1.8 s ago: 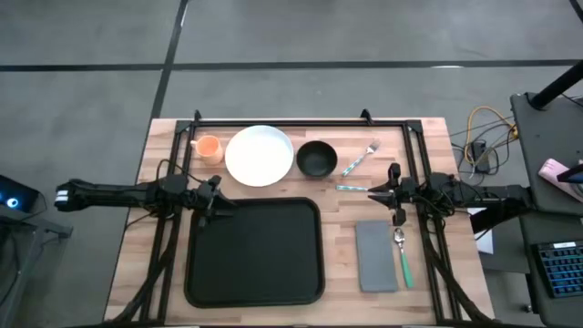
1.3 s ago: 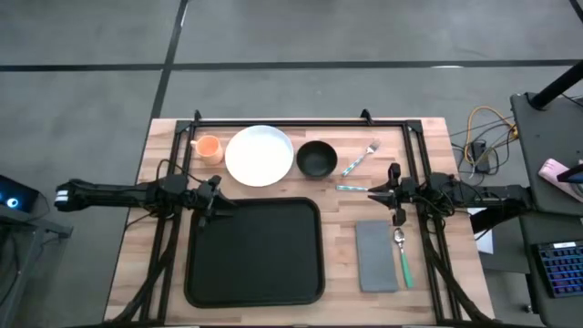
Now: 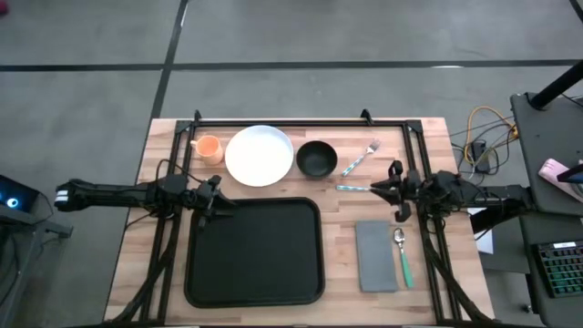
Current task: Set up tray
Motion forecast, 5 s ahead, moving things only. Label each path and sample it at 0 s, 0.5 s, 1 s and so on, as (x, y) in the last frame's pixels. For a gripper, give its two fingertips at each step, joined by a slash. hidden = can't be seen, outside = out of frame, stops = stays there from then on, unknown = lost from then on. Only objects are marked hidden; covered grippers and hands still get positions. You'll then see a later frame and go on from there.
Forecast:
robot's left gripper: (237, 206)/(234, 215) (237, 206)/(235, 215) (238, 191)/(236, 198) (229, 168)/(228, 175) (226, 135)/(236, 147) (220, 134)/(231, 145) (215, 144)/(224, 156) (208, 152)/(218, 164) (210, 151)/(218, 163) (205, 153)/(212, 163) (209, 156)/(210, 158)
robot's right gripper: (371, 189)/(370, 186) (378, 183)/(377, 180) (376, 173)/(375, 171) (363, 179)/(364, 175) stops

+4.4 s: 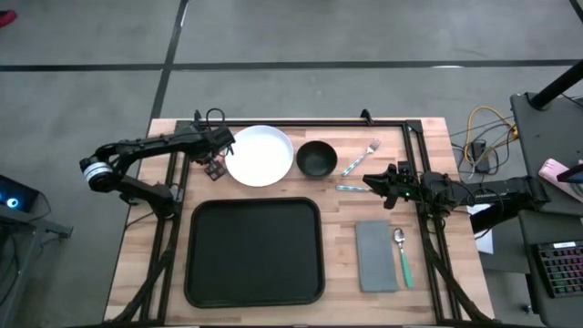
robot's left gripper: (205, 152)/(213, 164) (209, 155)/(211, 159) (209, 157)/(210, 157) (220, 157)/(220, 157) (232, 173)/(232, 173) (227, 205)/(227, 205) (222, 224)/(222, 224) (217, 229)/(217, 229) (217, 230)/(217, 232) (215, 227)/(216, 240) (231, 215)/(230, 229)

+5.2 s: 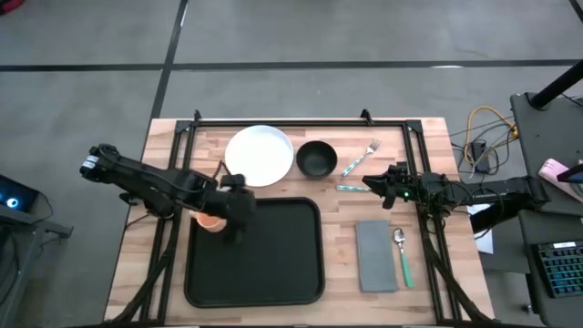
white plate: (260, 156) (260, 156) (260, 156) (260, 156) (260, 156) (260, 156) (260, 155) (260, 151) (259, 146) (258, 141) (268, 166)
robot's left gripper: (254, 206)/(253, 221) (269, 172)/(270, 187) (268, 160)/(269, 172) (268, 172)/(268, 184) (263, 179)/(261, 189) (263, 179)/(262, 189) (262, 180)/(261, 187) (259, 179)/(259, 179) (258, 172)/(258, 172) (256, 165)/(256, 165) (263, 181)/(263, 181)

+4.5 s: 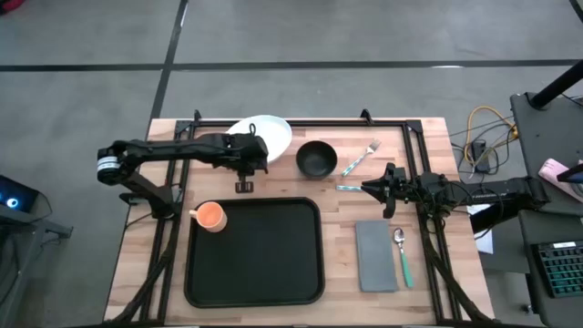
white plate: (258, 141) (268, 166) (276, 192) (277, 219) (275, 236) (265, 241) (259, 247) (255, 250) (253, 252) stops
robot's left gripper: (256, 165)/(256, 165) (263, 181)/(263, 181) (261, 221)/(261, 221) (267, 249)/(267, 249) (264, 270)/(264, 270) (250, 275)/(250, 275) (244, 285)/(244, 285) (237, 289)/(237, 289) (233, 291)/(233, 292) (233, 284)/(228, 294) (236, 284)/(227, 303)

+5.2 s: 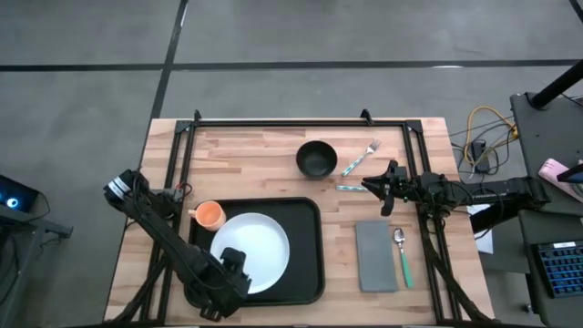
black bowl: (316, 159) (316, 159) (316, 159) (316, 159) (316, 159) (316, 159) (316, 159) (315, 159) (305, 149) (303, 158) (284, 196)
robot's left gripper: (239, 284)/(230, 303) (257, 271)/(250, 291) (279, 233)/(273, 251) (307, 185)/(303, 203) (315, 167)/(311, 183) (314, 164)/(310, 179) (310, 163)/(307, 174) (308, 166)/(307, 173) (307, 167)/(307, 168) (302, 177)/(302, 178) (285, 216)/(285, 216)

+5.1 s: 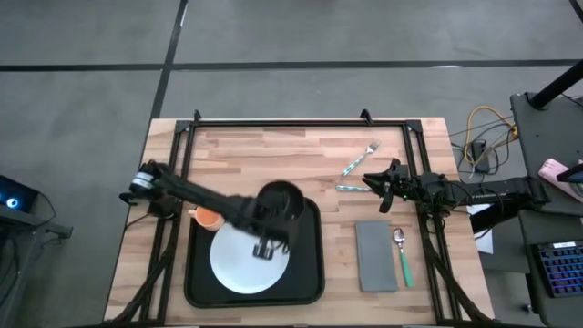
black bowl: (281, 203) (260, 233) (248, 243) (249, 247) stops
robot's left gripper: (281, 225)/(281, 225) (262, 258)/(262, 258) (252, 269)/(252, 269) (252, 274)/(252, 274) (248, 275)/(247, 279) (244, 267)/(241, 283) (255, 221)/(256, 237) (274, 168)/(274, 171) (231, 161)/(231, 161) (211, 165)/(211, 165) (222, 173)/(222, 173)

